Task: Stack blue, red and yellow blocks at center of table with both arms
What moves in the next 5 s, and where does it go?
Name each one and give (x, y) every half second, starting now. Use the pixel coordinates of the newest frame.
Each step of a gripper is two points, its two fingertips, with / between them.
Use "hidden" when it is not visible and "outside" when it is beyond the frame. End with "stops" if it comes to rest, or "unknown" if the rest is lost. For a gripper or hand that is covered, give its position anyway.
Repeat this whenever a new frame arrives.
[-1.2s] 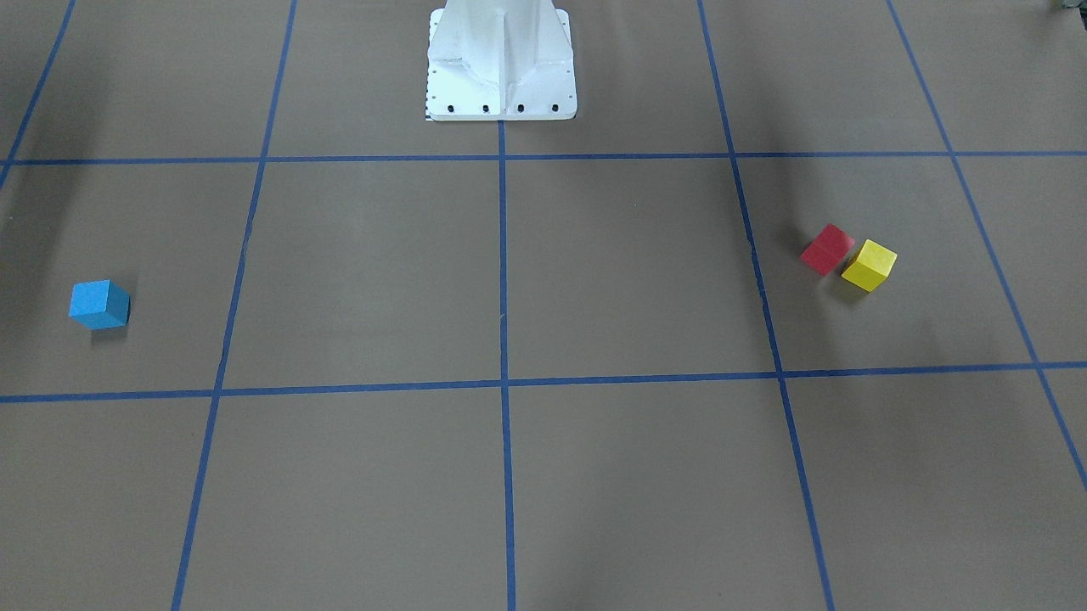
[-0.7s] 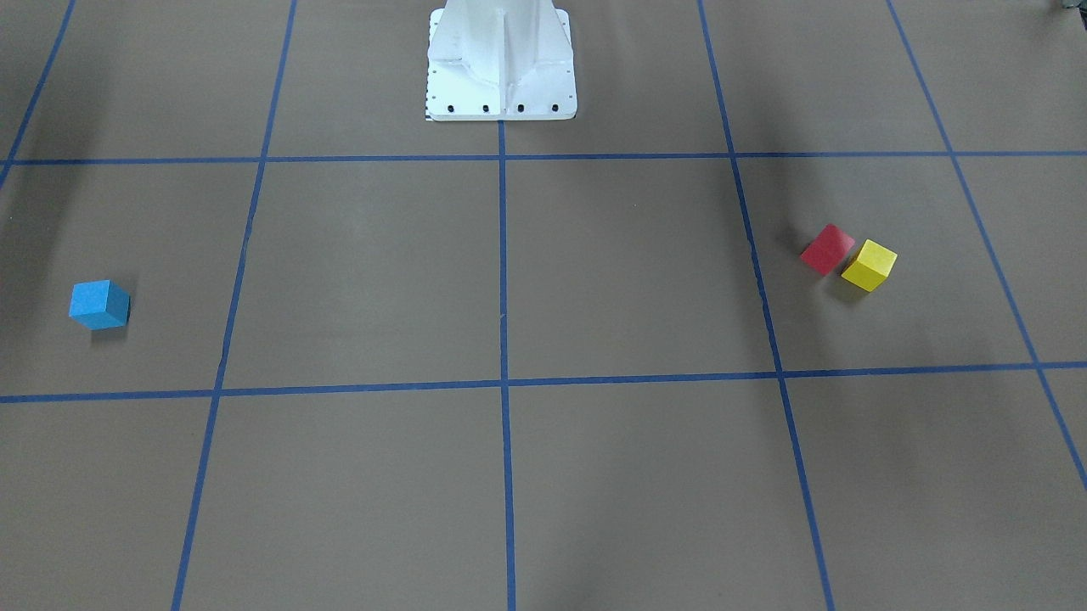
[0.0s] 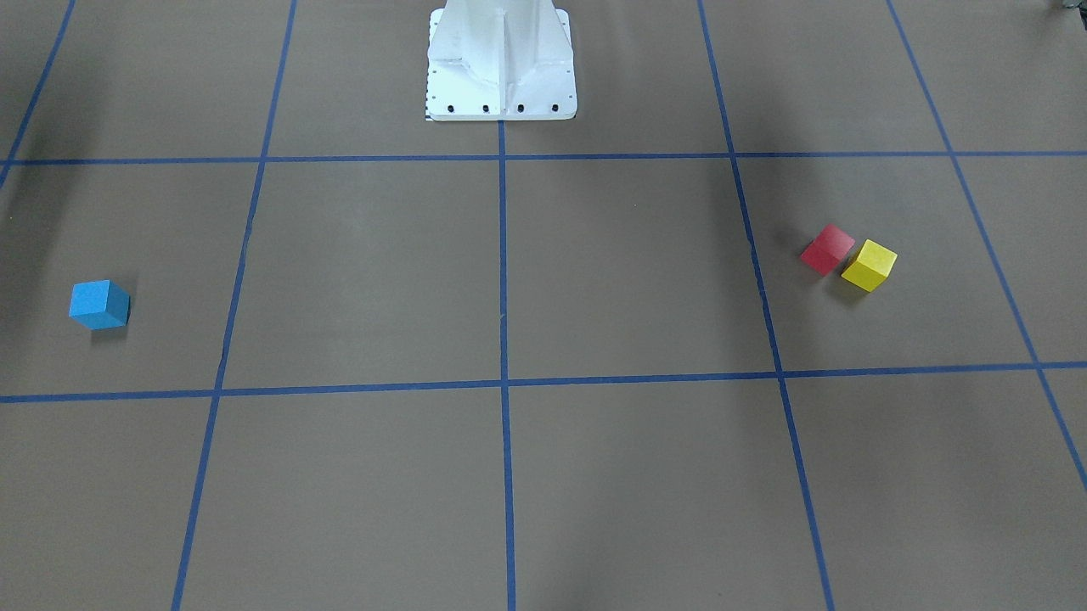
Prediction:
blue block: (100, 304) (100, 304) (100, 304) (100, 304) (102, 304) (105, 304) (108, 304) (112, 305) (130, 309) (200, 324) (311, 319)
robot's right gripper: outside outside outside (100, 293)/(31, 300) (142, 296)/(76, 306) (129, 298)/(61, 309) (118, 302)/(49, 313) (121, 312)/(55, 320) (150, 311)/(115, 317) (228, 333)/(192, 341) (385, 350)/(348, 353)

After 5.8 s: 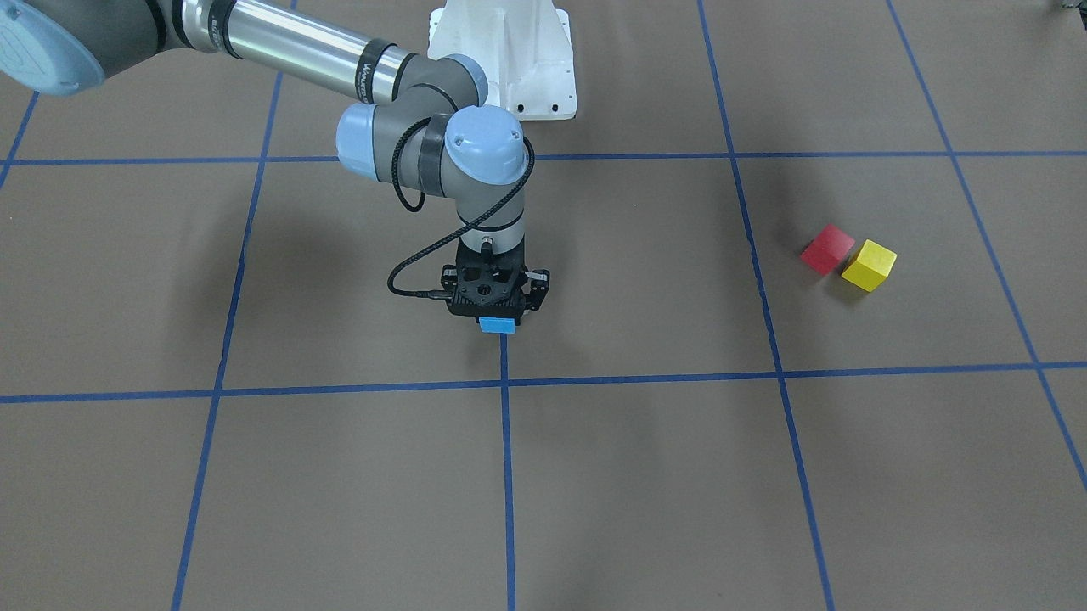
robot's left gripper: outside outside outside outside outside/(1053, 249) (992, 282)/(927, 259) (890, 279)/(833, 252) (832, 266)/(781, 239) (813, 258)/(763, 230) (817, 260)/(768, 231) (825, 263)/(776, 236)
robot's right gripper: (516, 323)/(483, 322) (522, 316)/(487, 315) (541, 312)/(479, 311) (478, 361)/(405, 362) (242, 361)/(151, 375) outside outside outside stops

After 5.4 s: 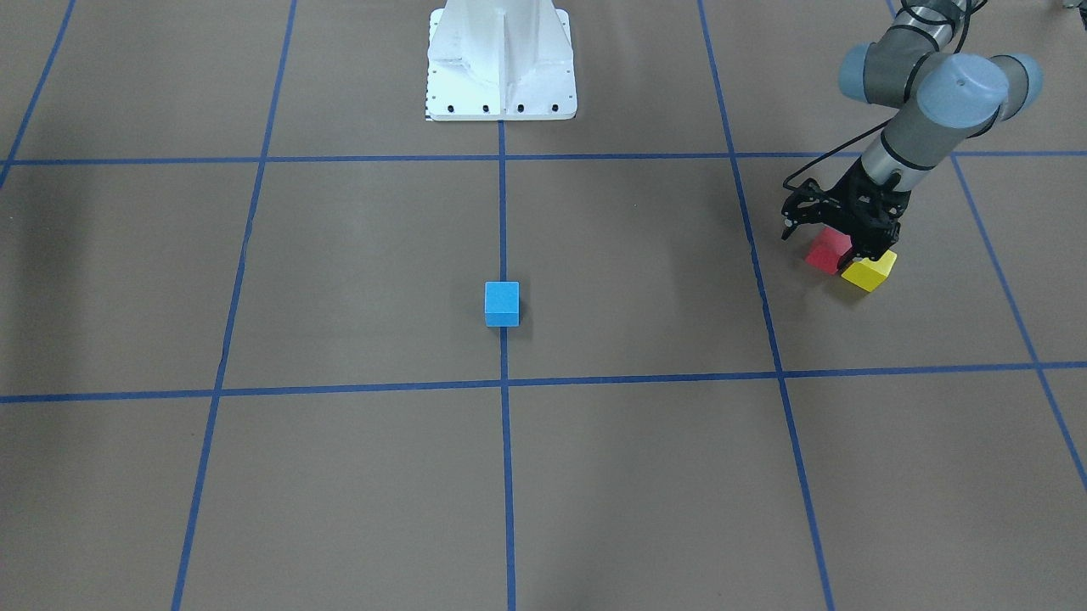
red block: (831, 251) (832, 251) (832, 251) (832, 250) (827, 250) (782, 254) (738, 259) (680, 265) (598, 274) (516, 284) (502, 285)
robot's left gripper: (834, 267)/(783, 240) (847, 270)/(795, 245) (861, 261)/(810, 237) (858, 261)/(807, 238) (852, 264)/(806, 244) (838, 258)/(808, 244) (791, 261)/(759, 247) (674, 276)/(638, 267) (559, 292)/(521, 288) (525, 296)/(488, 293) (517, 293)/(481, 290)

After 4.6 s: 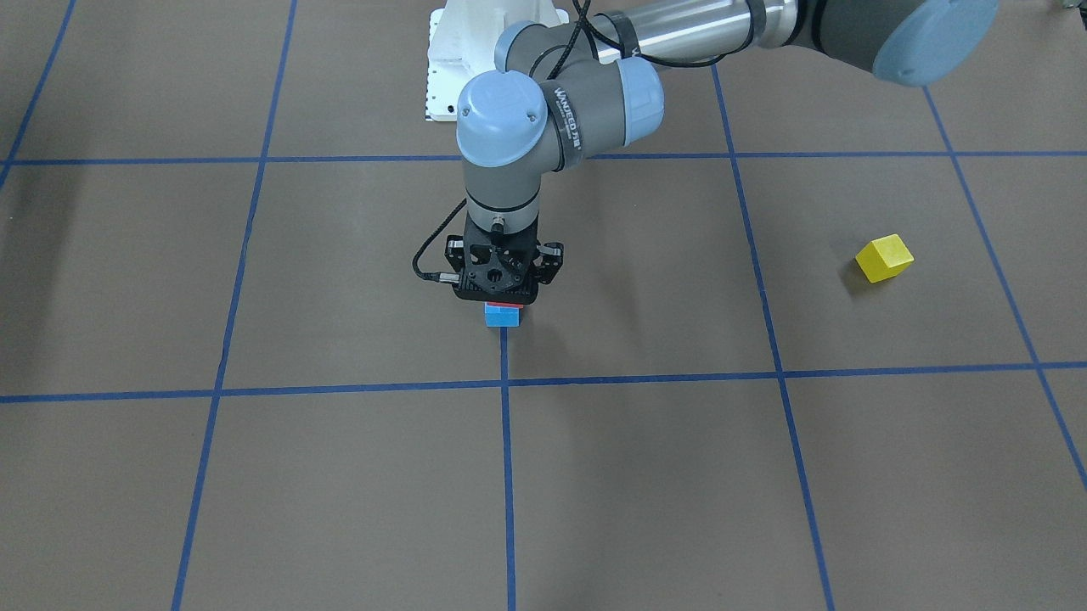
robot's left gripper: (523, 295)/(486, 292) (517, 293)/(481, 290) (518, 294)/(481, 290) (518, 294)/(481, 290) (531, 292)/(469, 286) (547, 283)/(482, 273) (693, 266)/(628, 247) (858, 266)/(795, 238) (935, 267)/(879, 232) (939, 283)/(893, 243) (933, 283)/(890, 242)

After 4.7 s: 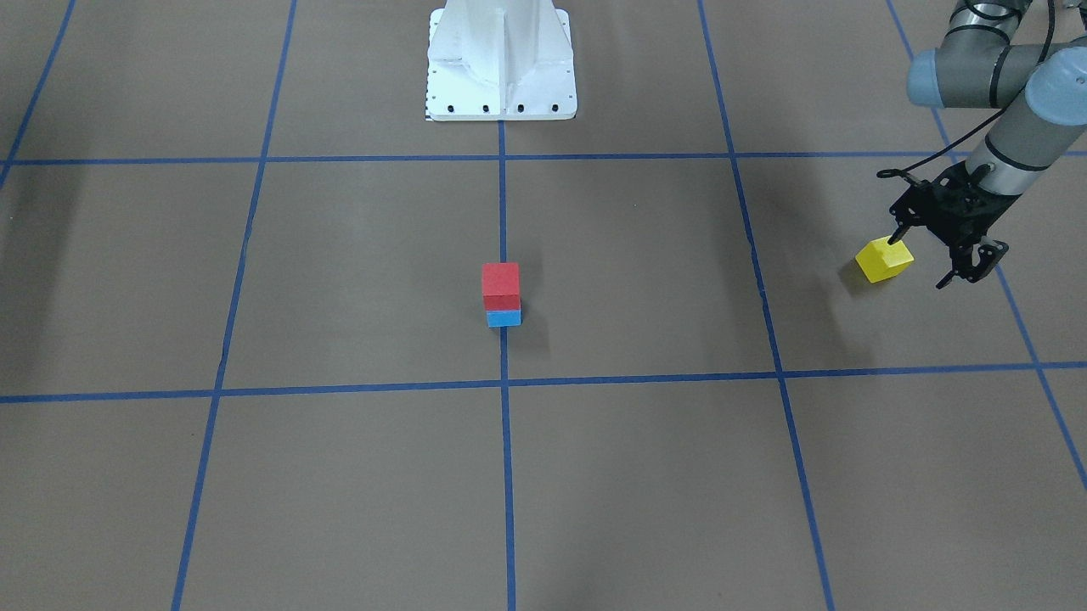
yellow block: (883, 258) (883, 258) (883, 258) (879, 258) (859, 258) (817, 259) (756, 260) (660, 257) (560, 255) (499, 256) (499, 264)
robot's left gripper: (936, 286)/(892, 246) (929, 280)/(887, 239) (912, 277)/(873, 236) (895, 281)/(863, 244) (873, 274)/(849, 251) (831, 285)/(800, 269) (770, 277)/(735, 270) (603, 234)/(566, 233) (516, 250)/(477, 250) (521, 268)/(482, 269) (521, 282)/(483, 282)

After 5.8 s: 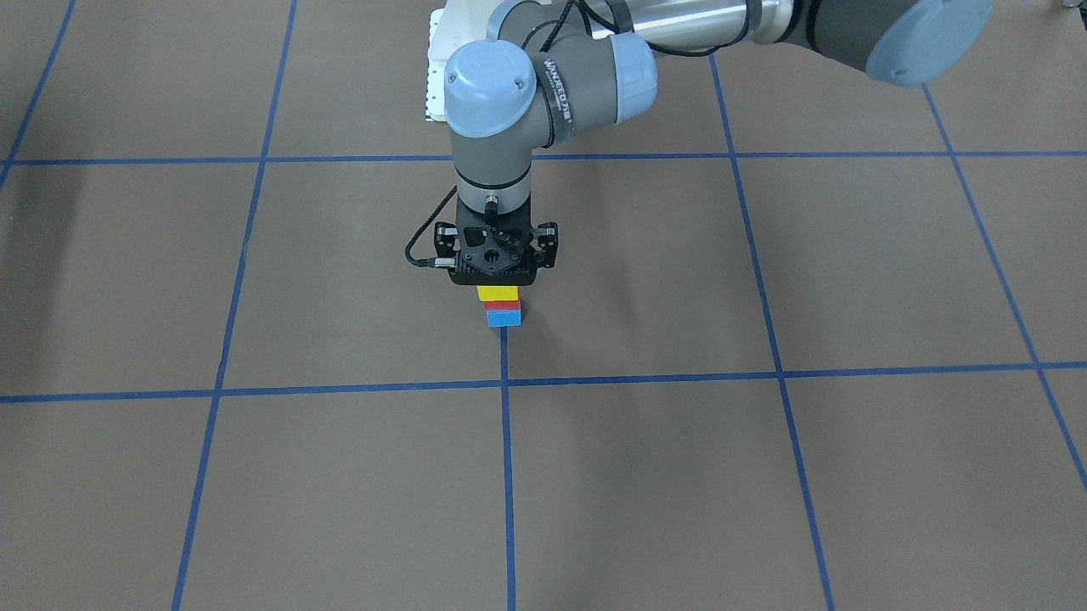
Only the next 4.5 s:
robot's left gripper: (525, 283)/(469, 282) (541, 268)/(470, 264) (725, 254)/(649, 235) (1029, 255)/(947, 227) outside outside outside outside outside outside

